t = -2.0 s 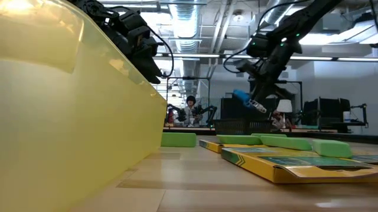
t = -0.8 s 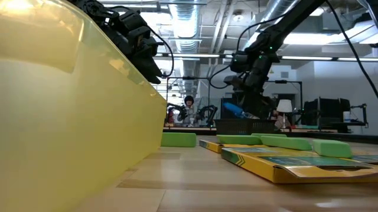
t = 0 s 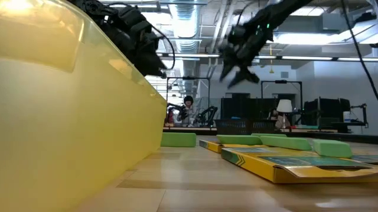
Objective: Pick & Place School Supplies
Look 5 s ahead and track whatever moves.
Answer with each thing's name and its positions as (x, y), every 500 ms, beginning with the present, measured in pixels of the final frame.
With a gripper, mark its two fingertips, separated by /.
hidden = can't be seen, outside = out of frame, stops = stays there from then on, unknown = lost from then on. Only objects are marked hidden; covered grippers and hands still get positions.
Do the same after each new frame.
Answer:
green eraser: (269, 137) (269, 137) (269, 137) (269, 137) (269, 137) (269, 137) (269, 137) (269, 137) (269, 137) (268, 136) (273, 115)
robot's left gripper: (165, 74)/(167, 68) outside outside (201, 2)/outside (201, 6)/outside (203, 10)/outside (196, 26)/(197, 15) (188, 44)/(189, 35) stops
robot's right gripper: (219, 80)/(226, 87) (231, 31)/(235, 40) (282, 49)/(289, 60) (283, 71)/(289, 78) (260, 57)/(263, 64) (270, 86)/(272, 92) (262, 120)/(266, 124) (265, 121)/(270, 125) (264, 127)/(269, 130) (263, 146)/(267, 148) (262, 116)/(263, 117)

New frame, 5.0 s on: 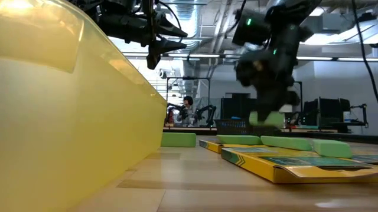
green eraser: (267, 120) (356, 55) hidden hidden hidden hidden hidden hidden hidden hidden hidden
robot's right gripper: (262, 121)/(263, 121) (356, 61)/(356, 63) outside outside outside outside outside outside (297, 50)/(312, 67) (269, 65)/(283, 82) (272, 89)/(286, 102)

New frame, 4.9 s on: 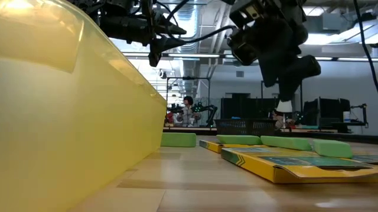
green eraser: (286, 143) (286, 143) (286, 143) (289, 142) (294, 141) (298, 140) stops
green eraser: (239, 140) (239, 140) (239, 140) (239, 140) (239, 140) (239, 140) (238, 140) (230, 139) (227, 139) stops
robot's right gripper: (272, 87)/(286, 101) (260, 90)/(277, 103) (265, 110)/(284, 121) (265, 113)/(283, 123) (271, 134)/(290, 141) (269, 141)/(287, 148) (271, 143)/(276, 145) (253, 140)/(256, 141) (274, 116)/(279, 124) (301, 119)/(300, 128) (288, 121)/(288, 129)

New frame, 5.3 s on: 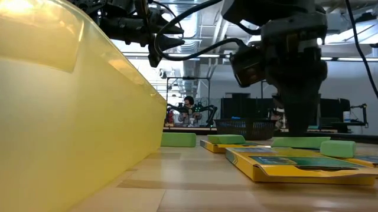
green eraser: (300, 143) (304, 143) (298, 140) (277, 136) (281, 145) (281, 145) (277, 145) stops
green eraser: (338, 149) (343, 149) (349, 149) stops
green eraser: (226, 139) (226, 139) (222, 139) (213, 138) stops
yellow and green crayon box: (232, 147) (232, 147) (229, 146) (224, 146) stops
robot's left gripper: (185, 41)/(184, 32) (185, 41)/(184, 32) (183, 45)/(183, 37) (183, 46)/(183, 37) (183, 46)/(183, 37) (183, 46)/(183, 38) (182, 49)/(182, 41) (180, 51)/(180, 44) (166, 49)/(166, 43) (163, 52)/(163, 45) (162, 54)/(162, 47)
robot's right gripper: (295, 135)/(296, 142) (294, 145)/(295, 153) (286, 145)/(286, 145) (265, 126)/(265, 127) (301, 106)/(301, 106) (282, 121)/(287, 128) (275, 138)/(282, 145) (266, 134)/(272, 140) (224, 57)/(229, 67) (220, 73)/(220, 74) (168, 80)/(168, 80)

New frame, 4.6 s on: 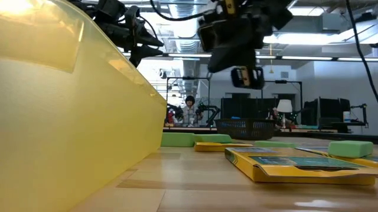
robot's left gripper: (163, 52)/(163, 46) (162, 54)/(162, 47) (161, 54)/(161, 48) (161, 70)/(161, 63) (179, 76)/(178, 66) (182, 116)/(181, 106) (172, 125)/(171, 119) (174, 90)/(176, 84) (152, 33)/(154, 26) (147, 34)/(149, 26) (147, 33)/(148, 26)
robot's right gripper: (210, 70)/(211, 71) (158, 79)/(158, 79) (133, 74)/(133, 74) (175, 46)/(175, 46) outside outside outside (242, 22)/(241, 29) (200, 67)/(200, 74) (179, 83)/(179, 92) (183, 115)/(184, 125)

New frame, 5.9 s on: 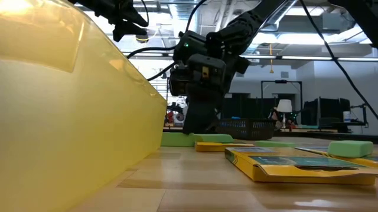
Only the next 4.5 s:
robot's left gripper: (147, 34)/(148, 26) (146, 34)/(148, 27) (143, 49)/(144, 41) (155, 33)/(155, 24) (155, 31)/(156, 22) (156, 27)/(156, 18) (170, 41)/(169, 30) (191, 43)/(190, 25) (228, 58)/(227, 41) (250, 79)/(250, 78)
robot's right gripper: (185, 132)/(186, 139) (183, 132)/(184, 138) (183, 142)/(185, 149) (198, 118)/(201, 126) (236, 114)/(240, 121) (256, 89)/(261, 98) (290, 73)/(294, 82) (263, 12)/(268, 20) (264, 7)/(268, 14) (265, 9)/(269, 16)

